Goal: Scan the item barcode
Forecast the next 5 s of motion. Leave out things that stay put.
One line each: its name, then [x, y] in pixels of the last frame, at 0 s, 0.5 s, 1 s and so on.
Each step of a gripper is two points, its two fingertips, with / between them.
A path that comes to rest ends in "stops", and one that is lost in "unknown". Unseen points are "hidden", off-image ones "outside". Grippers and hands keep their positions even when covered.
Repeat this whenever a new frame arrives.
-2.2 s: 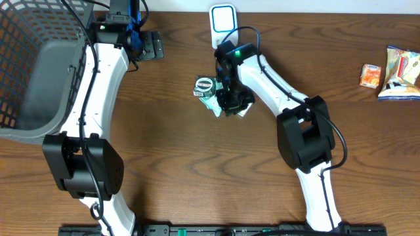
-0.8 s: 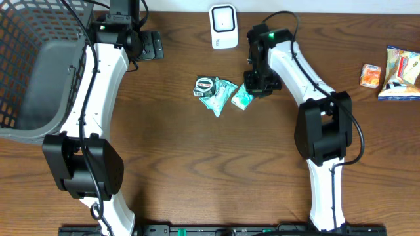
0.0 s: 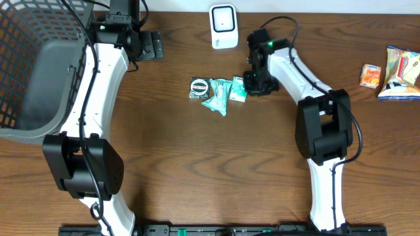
small teal and white tissue pack: [238, 89] [238, 89] [238, 89] [238, 89] [242, 82] [247, 69] [251, 73] [251, 76] stops
robot's right gripper: [253, 94]/[257, 94] [240, 86]/[250, 87] [235, 89]/[247, 90] [240, 91]/[240, 91] [247, 86]/[247, 86] [250, 72]/[250, 72] [253, 75]/[253, 75] [253, 78]/[253, 78] stops

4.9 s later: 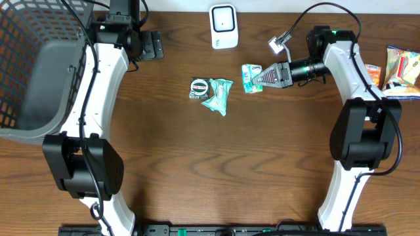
small teal and white tissue pack: [252, 79] [249, 79] [247, 79] [244, 56] [243, 42] hidden hidden hidden hidden hidden hidden
robot's right gripper: [254, 80]/[254, 80] [252, 81]/[252, 81] [250, 80]/[250, 80] [259, 69]/[259, 69] [245, 29]/[245, 29] outside outside [224, 8]/[224, 8] [226, 14]/[226, 14] [247, 4]/[247, 4] [340, 26]/[340, 26]

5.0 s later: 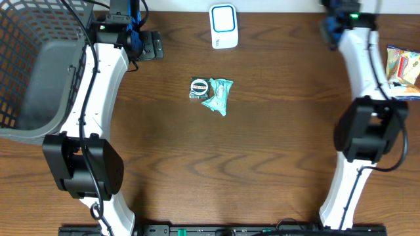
robot's right gripper: [340, 26]/[340, 26] [371, 48]/[379, 49] [347, 54]/[379, 58] [292, 34]/[316, 36] [236, 49]/[261, 44] [279, 22]/[304, 23] [321, 31]/[323, 31] [335, 39]/[338, 40] [337, 46]/[337, 46] [350, 59]/[350, 59] [305, 55]/[314, 58]

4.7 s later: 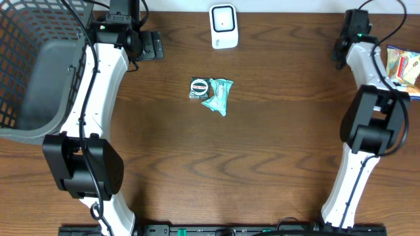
mint green wipes packet: [219, 95] [219, 95] [219, 95] [219, 95] [219, 97] [233, 97] [242, 95] [240, 94] stops
robot's right gripper: [352, 54]/[353, 54] [274, 64]/[282, 68] [219, 85]/[230, 84] [208, 93]/[217, 91] [210, 102]/[220, 100] [235, 101]/[236, 101] [240, 101]/[249, 99] [230, 90]/[243, 87] [233, 92]/[243, 89] [238, 93]/[239, 92] [238, 92]/[238, 92]

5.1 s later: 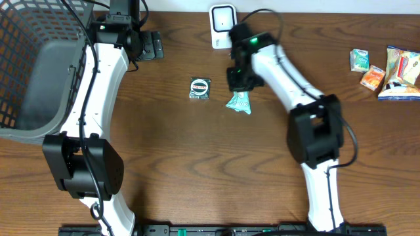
mint green wipes packet: [239, 96] [239, 96] [239, 96] [239, 96] [240, 93] [239, 93] [250, 110] [251, 111] [249, 112] [246, 109] [262, 65]
robot's right gripper: [238, 90]/[238, 90] [242, 88]/[243, 89] [233, 96]/[244, 93] [235, 102]/[250, 97] [242, 99]/[244, 99] [238, 99]/[239, 100] [253, 110]/[258, 115] [255, 101]/[270, 108] [241, 107]/[253, 108] [243, 105]/[243, 105] [259, 60]/[259, 60]

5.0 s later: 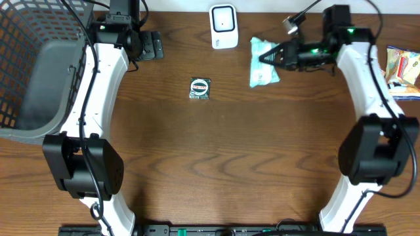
mint green wipes packet: [263, 62] [257, 62] [253, 62] [251, 66] [262, 73] hidden hidden [269, 96] [269, 96] [267, 97] [255, 62]
robot's right gripper: [261, 59]/[261, 59] [254, 58]/[254, 58] [248, 58]/[248, 58] [246, 60]/[246, 60] [268, 64]/[268, 64] [277, 86]/[277, 85] [262, 97]/[272, 93] [260, 86]/[278, 80] [271, 88]/[285, 89] [270, 96]/[270, 96] [261, 64]/[262, 64]

